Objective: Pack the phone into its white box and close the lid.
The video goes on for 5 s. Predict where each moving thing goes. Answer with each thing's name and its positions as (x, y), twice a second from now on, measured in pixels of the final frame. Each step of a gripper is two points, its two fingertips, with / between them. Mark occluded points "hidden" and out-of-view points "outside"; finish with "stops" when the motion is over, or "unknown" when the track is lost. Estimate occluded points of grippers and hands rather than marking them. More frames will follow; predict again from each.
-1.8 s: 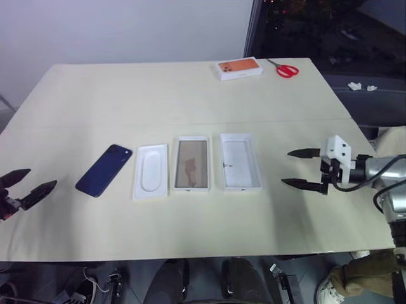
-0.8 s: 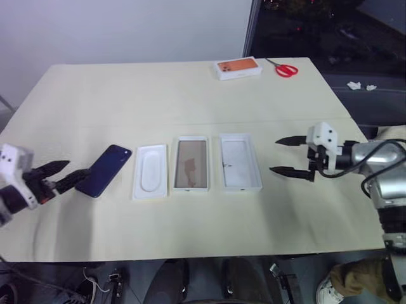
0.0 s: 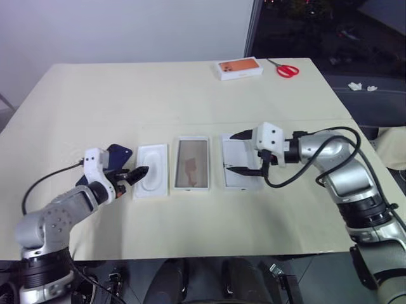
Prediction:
white moulded insert tray: (151, 171) (152, 171) (157, 170) (150, 167) (144, 163) (135, 155) (134, 154) (139, 150) (161, 154) (179, 162) (179, 165)
white box base with brown interior: (192, 164) (192, 164) (192, 164) (192, 164) (192, 164) (192, 164) (185, 164) (180, 165) stops
left gripper: (130, 170)/(149, 167) (142, 174)/(147, 169) (147, 174)/(150, 170) (139, 169)/(142, 165) (132, 165)/(134, 161) (122, 157)/(125, 153) (121, 155)/(124, 151) (126, 151)/(129, 148) (149, 155)/(151, 151) (165, 160)/(168, 155) (155, 159)/(159, 152)
right gripper: (229, 138)/(226, 168) (228, 136)/(225, 167) (227, 136)/(223, 167) (219, 143)/(215, 173) (212, 149)/(208, 179) (192, 175)/(190, 191) (183, 186)/(181, 191) (179, 174)/(176, 186) (198, 157)/(195, 173) (211, 150)/(208, 165) (200, 144)/(196, 159)

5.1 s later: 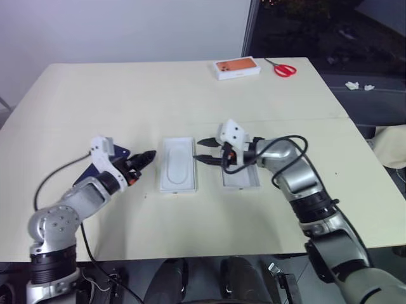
dark blue phone: (104, 170) (104, 170) (104, 170) (104, 170) (103, 170) (102, 170) (101, 170) (109, 176) (116, 182) (120, 185) (126, 186)
left gripper: (152, 158)/(156, 151) (122, 145)/(134, 146) (127, 148)/(139, 149) (135, 153)/(148, 157) (120, 154)/(132, 158) (106, 155)/(116, 158) (96, 160)/(105, 162) (104, 167)/(111, 170) (112, 175)/(117, 177) (118, 179)/(123, 181) (119, 186)/(125, 184)
right gripper: (197, 143)/(193, 157) (169, 156)/(167, 159) (170, 162)/(169, 164) (169, 158)/(168, 160) (159, 159)/(158, 161) (149, 161)/(148, 163) (141, 162)/(140, 165) (140, 168)/(139, 171) (139, 174)/(138, 177) (133, 184)/(133, 187) (134, 182)/(134, 185)

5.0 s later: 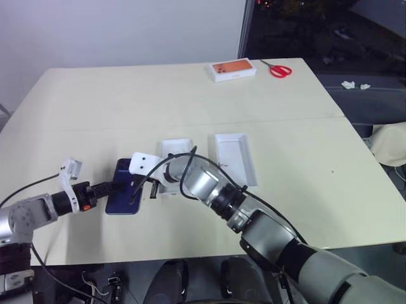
dark blue phone: (126, 186) (128, 186) (128, 183) (125, 180) (117, 172) (121, 166) (124, 164) (126, 161) (126, 161) (126, 160) (137, 163)
white moulded insert tray: (176, 166) (176, 166) (176, 166) (176, 166) (176, 166) (175, 166) (174, 167) (180, 175) (180, 179) stops
white box base with brown interior: (176, 167) (176, 167) (176, 167) (176, 167) (176, 167) (175, 167) (174, 167) (180, 176) stops
left gripper: (119, 186)/(125, 184) (120, 188)/(126, 184) (122, 187)/(129, 182) (122, 185)/(127, 181) (117, 175)/(121, 170) (120, 168)/(123, 164) (124, 166)/(128, 161) (126, 163)/(129, 158) (125, 162)/(129, 158) (127, 161)/(130, 157) (138, 164)/(142, 160)
right gripper: (134, 182)/(134, 185) (134, 181)/(134, 184) (134, 181)/(134, 184) (136, 173)/(136, 176) (143, 158)/(142, 162) (167, 180)/(165, 191) (173, 186)/(171, 195) (176, 194)/(173, 203) (177, 169)/(170, 191) (178, 170)/(176, 175) (186, 168)/(185, 170)

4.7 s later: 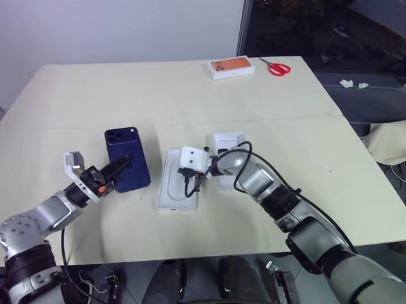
dark blue phone: (128, 160) (144, 166) (159, 171) (169, 174) (173, 174) (181, 175) (181, 176) (183, 178) (184, 178) (199, 173) (218, 167)
white box base with brown interior: (180, 179) (180, 179) (180, 179) (180, 179) (180, 179) (181, 179) (182, 179) (183, 179) (183, 179) (199, 174) (218, 168)
white box lid with blue phone picture: (235, 161) (235, 161) (235, 161) (238, 161) (238, 161) (238, 161) (238, 161) (238, 161) (238, 161) (249, 159) (261, 156)
left gripper: (128, 160)/(132, 156) (144, 167)/(148, 163) (159, 172)/(163, 168) (169, 174)/(173, 170) (172, 170)/(178, 165) (172, 174)/(182, 168) (164, 174)/(173, 168) (150, 166)/(157, 160) (149, 183)/(154, 181) (176, 179)/(179, 177) (199, 171)/(201, 170)
right gripper: (178, 170)/(177, 172) (192, 167)/(190, 169) (203, 164)/(201, 166) (204, 161)/(203, 163) (201, 162)/(200, 164) (198, 163)/(197, 165) (199, 163)/(198, 165) (202, 162)/(202, 164) (207, 172)/(206, 174) (218, 169)/(218, 171) (235, 163)/(234, 166)

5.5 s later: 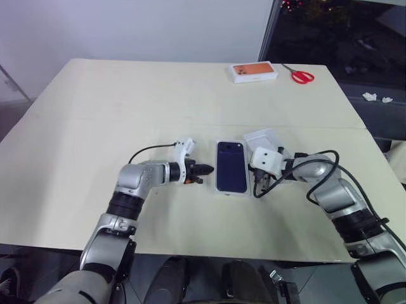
white box lid with blue phone picture: (271, 157) (273, 155) (269, 149) (271, 148) (271, 148) (271, 146) (251, 143) (215, 137) (185, 138) (193, 153) (203, 166)
left gripper: (212, 170)/(214, 168) (216, 168)/(218, 167) (207, 165)/(217, 171) (175, 156)/(186, 165) (157, 146)/(169, 159) (161, 151)/(174, 163) (157, 147)/(170, 158) (153, 141)/(166, 150) (150, 136)/(164, 144) (170, 148)/(178, 153) (187, 159)/(190, 161)
right gripper: (249, 165)/(249, 168) (252, 163)/(251, 166) (255, 153)/(251, 177) (265, 141)/(252, 161) (270, 142)/(260, 168) (271, 155)/(268, 169) (251, 158)/(249, 161) (218, 155)/(214, 153) (190, 156)/(184, 151) (202, 161)/(197, 156) (215, 163)/(211, 159)

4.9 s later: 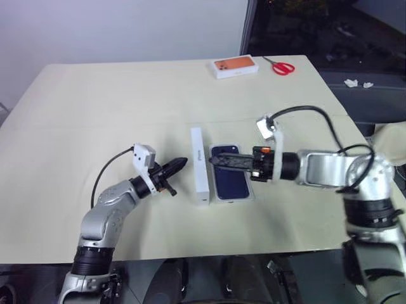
white box base with brown interior: (230, 174) (233, 174) (235, 174) (237, 175) (239, 174) (245, 174) (245, 175) (246, 175) hidden hidden hidden
white box lid with blue phone picture: (200, 165) (211, 168) (222, 170) (231, 172) (235, 172) (242, 172) stops
left gripper: (185, 158)/(188, 160) (192, 164)/(195, 165) (200, 169)/(202, 170) (207, 175)/(209, 177) (212, 173)/(215, 174) (219, 172)/(222, 174) (222, 171)/(224, 172) (215, 160)/(217, 162) (224, 162)/(227, 164) (218, 161)/(223, 166) (204, 156)/(215, 165)
right gripper: (213, 164)/(208, 160) (226, 160)/(223, 158) (240, 156)/(238, 157) (249, 157)/(248, 160) (252, 159)/(251, 161) (258, 159)/(258, 161) (259, 161)/(259, 164) (261, 150)/(260, 153) (250, 159)/(249, 161) (247, 160)/(244, 167) (247, 153)/(241, 169)

